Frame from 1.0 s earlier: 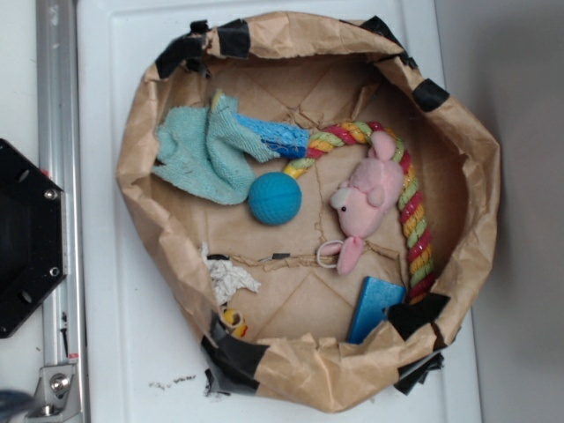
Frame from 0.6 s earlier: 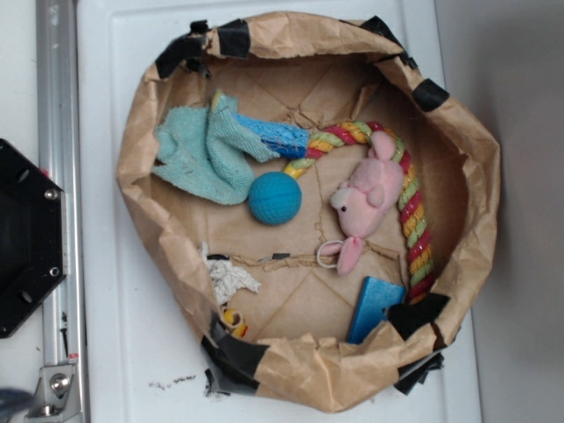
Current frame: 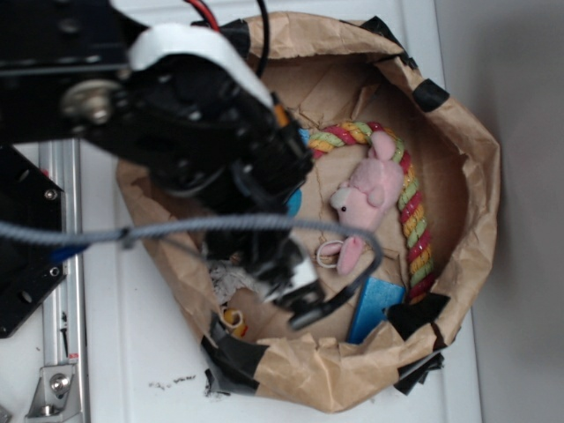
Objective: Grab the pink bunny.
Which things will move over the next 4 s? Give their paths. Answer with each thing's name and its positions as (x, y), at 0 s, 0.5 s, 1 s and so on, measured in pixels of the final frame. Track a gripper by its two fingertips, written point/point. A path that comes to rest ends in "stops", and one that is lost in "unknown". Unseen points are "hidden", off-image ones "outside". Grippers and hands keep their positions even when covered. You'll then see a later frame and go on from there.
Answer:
pink plush bunny: (366, 197) (367, 201) (370, 207) (344, 192) (352, 185) (352, 185) (334, 198) (310, 215) (287, 231)
blue rubber ball: (275, 198) (275, 198) (275, 198) (273, 196) (263, 185) (261, 184) hidden hidden hidden
black robot gripper: (211, 229)/(264, 199) (297, 202)/(350, 187) (339, 187)/(397, 194) (310, 182)/(348, 187) (236, 181)/(286, 159) (315, 178)/(360, 161) (319, 187)/(356, 184) (304, 199)/(332, 213) (288, 211)/(309, 241)

